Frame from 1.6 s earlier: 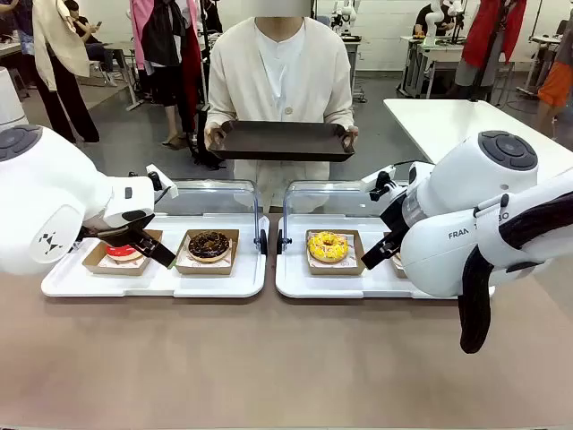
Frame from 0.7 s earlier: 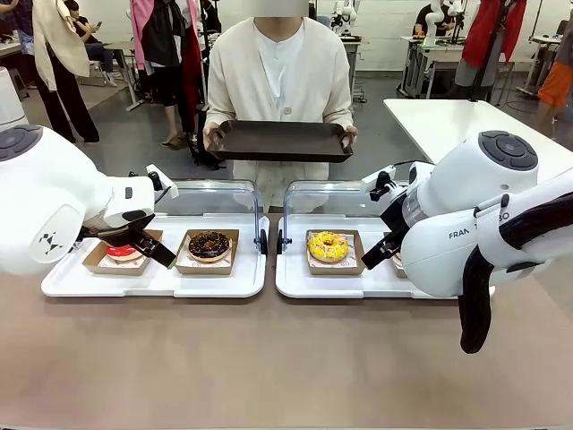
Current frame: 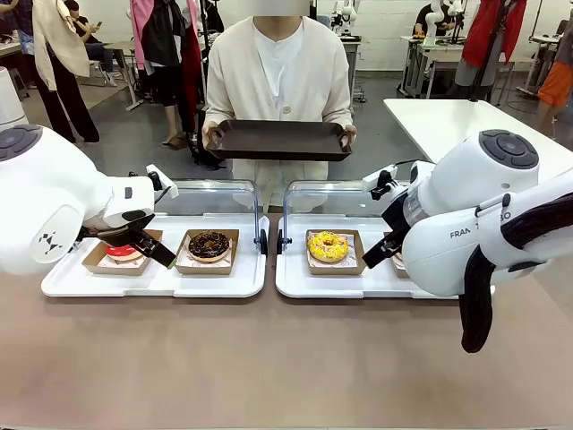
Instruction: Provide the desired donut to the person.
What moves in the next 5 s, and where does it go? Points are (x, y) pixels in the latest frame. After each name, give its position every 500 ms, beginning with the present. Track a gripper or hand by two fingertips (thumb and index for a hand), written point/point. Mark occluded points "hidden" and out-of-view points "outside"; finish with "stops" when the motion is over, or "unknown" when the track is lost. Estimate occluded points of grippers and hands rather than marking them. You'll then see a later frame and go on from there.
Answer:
hand on the left: (219, 131)/(214, 145) (220, 131)/(215, 145) (221, 131)/(215, 145) (221, 131)/(216, 145) (221, 131)/(216, 145) (220, 130)/(215, 144) (219, 128)/(213, 142) (219, 128)/(213, 142) (184, 118)/(179, 136) (124, 102)/(122, 126) (96, 129)/(88, 159)
robot's left gripper: (170, 265)/(142, 245) (162, 230)/(134, 211) (140, 168)/(108, 148) (144, 177)/(113, 157) (139, 179)/(118, 162) (99, 155)/(104, 140) (36, 160)/(51, 146) (30, 163)/(44, 148) stops
robot's right gripper: (398, 244)/(368, 264) (419, 203)/(383, 221) (426, 164)/(387, 185) (427, 168)/(388, 188) (427, 166)/(400, 179) (473, 173)/(474, 184) (530, 153)/(540, 164) (550, 159)/(568, 171) (555, 166)/outside stops

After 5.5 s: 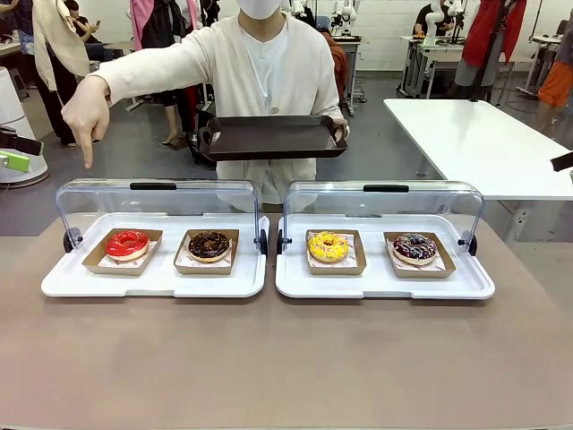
red glazed donut in paper box: (124, 251) (124, 251) (124, 251) (124, 251) (124, 251) (124, 251) (124, 251) (123, 251) (122, 253) (121, 255) (115, 262)
black serving tray: (273, 137) (273, 136) (273, 135) (278, 134) (282, 133) stops
hand on the left: (94, 137)/(89, 168) (97, 137)/(92, 167) (99, 136)/(96, 167) (108, 135)/(107, 164) (113, 132)/(112, 161) (115, 131)/(114, 161) (117, 131)/(115, 161) (118, 131)/(116, 161) (117, 132)/(113, 162) (116, 133)/(110, 162) (156, 120)/(144, 125)
hand on the right: (335, 123)/(338, 140) (336, 123)/(338, 139) (337, 123)/(338, 139) (343, 123)/(344, 139) (346, 122)/(347, 139) (347, 122)/(348, 139) stops
robot's left gripper: (29, 167)/(42, 151) (29, 167)/(42, 151) (34, 243)/(63, 214) (22, 287)/(64, 259) (57, 283)/(85, 255) (69, 278)/(94, 250) (71, 281)/(97, 254) (90, 277)/(95, 271) (92, 276)/(93, 275) (92, 275)/(92, 275) (83, 275)/(84, 274)

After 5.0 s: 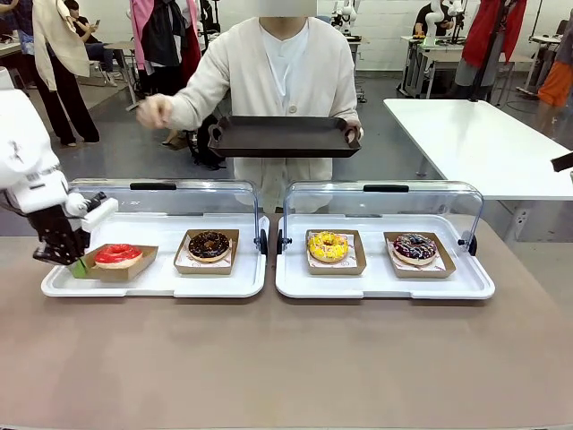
red glazed donut in paper box: (115, 262) (90, 225) (92, 156) (103, 141) (105, 141) (105, 141) (115, 139) (161, 124) (184, 132) (202, 145) (204, 149)
black serving tray: (285, 136) (282, 138) (281, 137) (276, 142) (270, 151) (263, 163) (263, 164) (262, 163) stops
hand on the left: (156, 120)/(144, 125) (204, 127)/(204, 143) (214, 127)/(211, 142) (202, 130)/(200, 146) (189, 137)/(186, 156) (182, 142)/(180, 162) (181, 144)/(180, 163) (179, 143)/(179, 163) stops
hand on the right: (349, 125)/(351, 142) (346, 127)/(348, 142) (346, 126)/(347, 142) (350, 127)/(352, 145) (356, 133)/(355, 156) (354, 143)/(351, 168) (353, 143)/(351, 168) (352, 143)/(349, 168) stops
robot's left gripper: (83, 275)/(84, 274) (34, 233)/(35, 233) (48, 158)/(48, 158) (65, 144)/(66, 144) (64, 145)/(65, 145) (64, 145)/(65, 145) (65, 145)/(65, 145) (117, 126)/(117, 125) (170, 143)/(170, 142) (178, 153)/(179, 153) (172, 164)/(185, 148)

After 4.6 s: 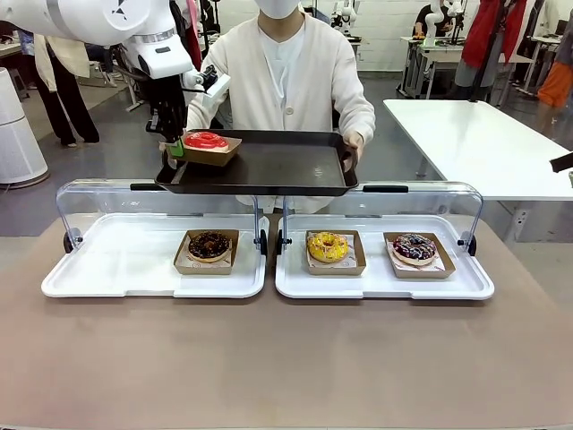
red glazed donut in paper box: (205, 148) (204, 149) (204, 151) (202, 152) (198, 153) (198, 149) (203, 142) (218, 138) (233, 139) (239, 147) (239, 143)
black serving tray: (258, 162) (258, 161) (258, 160) (256, 160) (252, 160) (253, 155) (256, 149) (266, 145) (277, 146) (282, 152) (282, 149)
hand on the left: (176, 142)/(175, 162) (177, 141)/(175, 161) (177, 140)/(175, 160) (176, 140)/(173, 159) (170, 140)/(168, 158) (170, 135)/(169, 153) (177, 128)/(175, 146) (193, 124)/(191, 142) (210, 127)/(208, 144) (218, 136)/(216, 151) (217, 134)/(215, 149)
hand on the right: (350, 142)/(346, 168) (349, 141)/(346, 166) (349, 140)/(346, 165) (346, 140)/(344, 164) (341, 138)/(340, 162) (339, 134)/(339, 157) (339, 129)/(340, 151) (341, 130)/(342, 148) (343, 136)/(345, 150) (345, 141)/(346, 156) (352, 133)/(354, 150)
robot's left gripper: (178, 154)/(178, 154) (170, 165)/(187, 143) (172, 162)/(188, 142) (169, 164)/(187, 142) (146, 152)/(169, 131) (42, 172)/(77, 144) (27, 200)/(62, 170) (28, 198)/(63, 168) (17, 179)/(39, 152) outside/(8, 153) outside/(0, 152)

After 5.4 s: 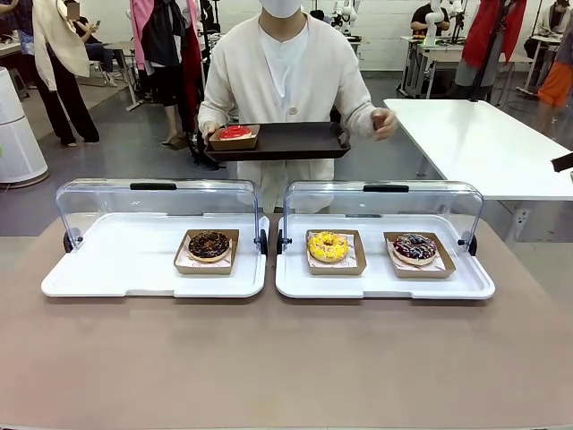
red glazed donut in paper box: (235, 137) (235, 135) (235, 135) (228, 137) (219, 138) (222, 138) (229, 137) (235, 137) stops
black serving tray: (278, 141) (277, 141) (276, 142) (270, 143) (261, 144) (264, 144) (270, 144) (276, 143) stops
hand on the left: (212, 131)/(211, 145) (213, 129)/(212, 144) (214, 127)/(212, 142) (207, 128)/(205, 143) (196, 130)/(196, 144) (199, 130)/(199, 144) (206, 129)/(205, 144) (212, 128)/(211, 143) stops
hand on the right: (374, 115)/(377, 137) (442, 126)/(442, 150) (444, 146)/(450, 174) (438, 142)/(445, 171) (428, 138)/(435, 167) (423, 135)/(430, 163) stops
robot's right gripper: (556, 167)/outside (556, 167)/outside (556, 167)/outside (541, 167)/(561, 181) (485, 182)/(502, 196) (458, 222)/(473, 247) (458, 232)/(473, 255) (462, 238)/(480, 264) (454, 269)/(472, 299) (452, 268)/(464, 299) (449, 258)/(458, 286)

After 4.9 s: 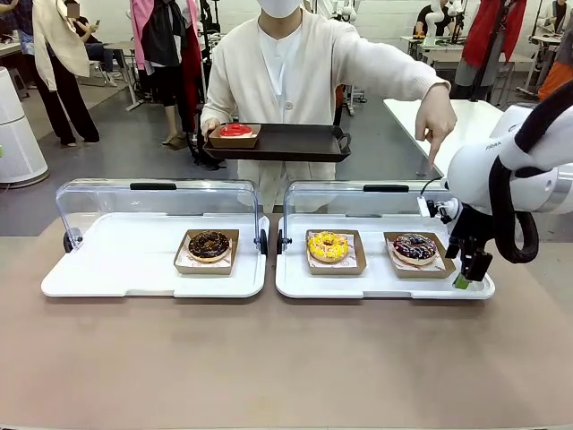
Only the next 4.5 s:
dark donut with white sprinkles in paper box: (418, 254) (418, 254) (418, 254) (418, 254) (418, 254) (419, 254) (419, 254) (422, 256) (426, 261) (443, 229)
hand on the right: (427, 137)/(431, 168) (428, 138)/(431, 168) (428, 140)/(431, 170) (428, 141)/(431, 170) (426, 141)/(430, 170) (423, 139)/(425, 167) (410, 137)/(410, 162) (359, 135)/(359, 155) (346, 133)/(346, 152) (344, 133)/(344, 153)
robot's right gripper: (452, 261)/(461, 289) (444, 258)/(453, 284) (438, 263)/(448, 289) (440, 263)/(449, 289) (441, 264)/(450, 290) (442, 279)/(443, 283) (441, 277)/(443, 285) (442, 280)/(442, 281) (448, 277)/(448, 277) (472, 247)/(473, 248)

